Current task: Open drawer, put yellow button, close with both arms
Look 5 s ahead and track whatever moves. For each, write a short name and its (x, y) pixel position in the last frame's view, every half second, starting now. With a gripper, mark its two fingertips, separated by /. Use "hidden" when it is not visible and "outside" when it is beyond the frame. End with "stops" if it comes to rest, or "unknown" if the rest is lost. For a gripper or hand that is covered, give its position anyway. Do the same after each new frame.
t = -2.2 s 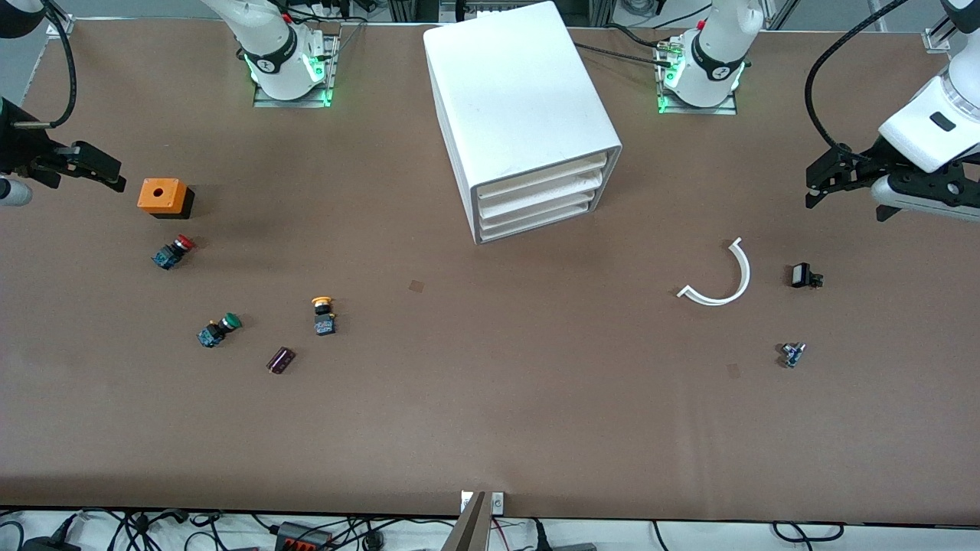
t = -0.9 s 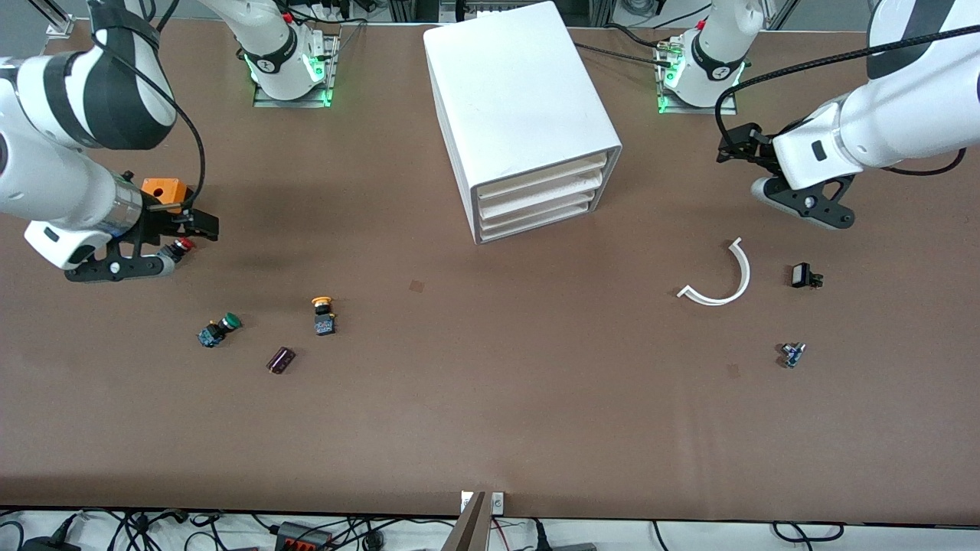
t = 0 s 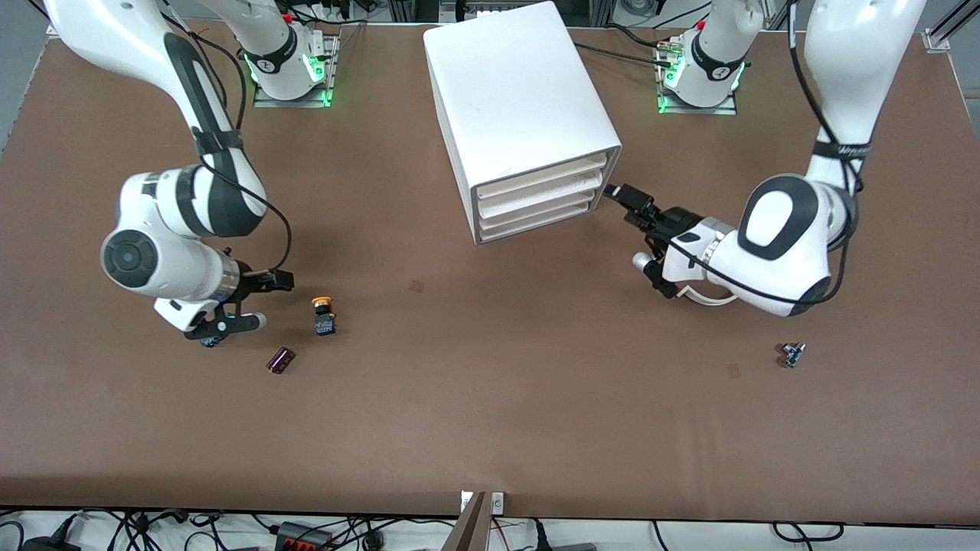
white drawer: (534, 156) (534, 156) (534, 156) (534, 156) (535, 158) (541, 178) (548, 199) (551, 211) stops
robot's left gripper: (606, 189)/(625, 214) (589, 188)/(595, 213) (567, 169)/(571, 191) (547, 167)/(551, 179) (546, 170)/(547, 173) (545, 193)/(545, 196) (563, 232)/(563, 235) (578, 246)/(586, 265) (619, 246)/(650, 263) (679, 273)/(726, 281) (698, 286)/(747, 286)
robot's right gripper: (242, 293)/(285, 286) (270, 319)/(312, 311) (293, 326)/(333, 317) (303, 323)/(342, 313) (309, 324)/(340, 316) (311, 335)/(328, 331) (291, 339)/(312, 333) (331, 331)/(353, 322) (439, 269)/(460, 258) (500, 246)/(522, 237) (524, 239)/(545, 231)

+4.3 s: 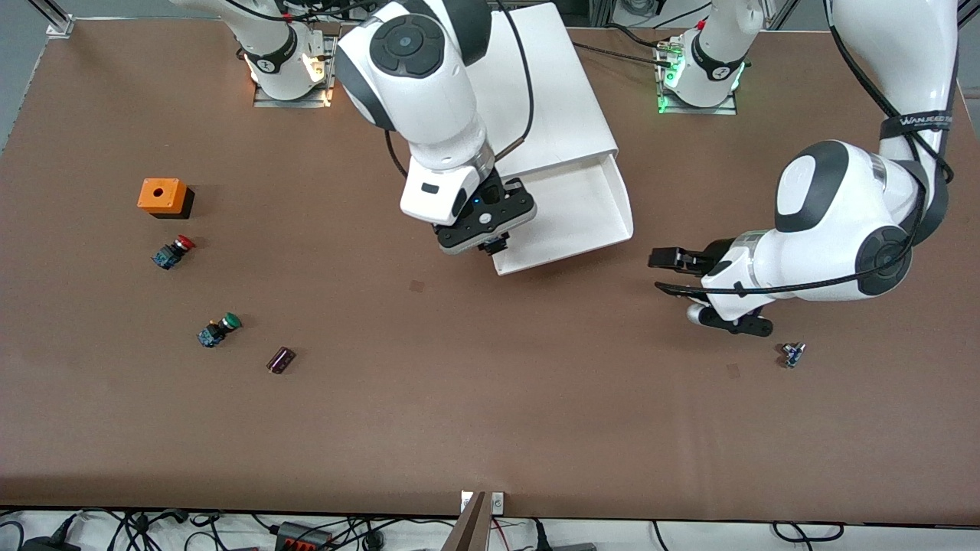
white drawer: (551, 211) (551, 211) (551, 211) (551, 211) (551, 211) (551, 211) (551, 211) (551, 211) (550, 207) (547, 198) (543, 185)
robot's left gripper: (649, 261)/(692, 271) (697, 283)/(746, 286) (699, 287)/(748, 286) (696, 286)/(745, 285) (687, 283)/(736, 284) (686, 285)/(735, 282) (653, 291)/(701, 283) (583, 294)/(629, 283) (551, 284)/(596, 272) (538, 262)/(581, 250) (523, 218)/(567, 209)
robot's right gripper: (480, 245)/(502, 235) (517, 244)/(538, 237) (536, 229)/(556, 222) (537, 226)/(558, 220) (534, 229)/(557, 223) (525, 229)/(575, 216) (408, 271)/(464, 266) (223, 316)/(279, 316) (104, 304)/(164, 306) (27, 264)/(91, 271) (36, 236)/(98, 241)

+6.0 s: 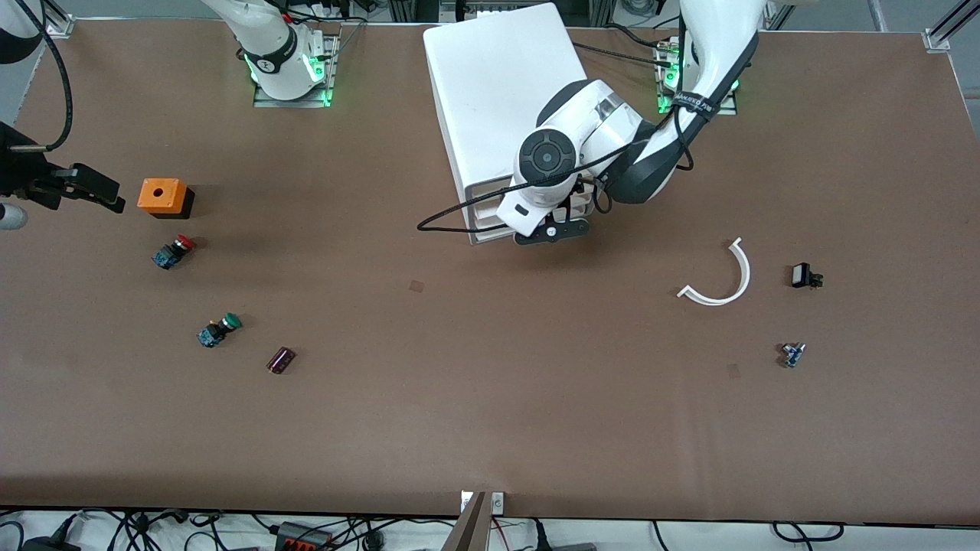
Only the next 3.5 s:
robot's left gripper: (518, 200)/(562, 192) (516, 198)/(560, 190) (534, 220)/(580, 210) (618, 253)/(671, 248) (718, 245)/(779, 249) (806, 209)/(870, 221) (801, 184)/(866, 196) (799, 185)/(863, 197)

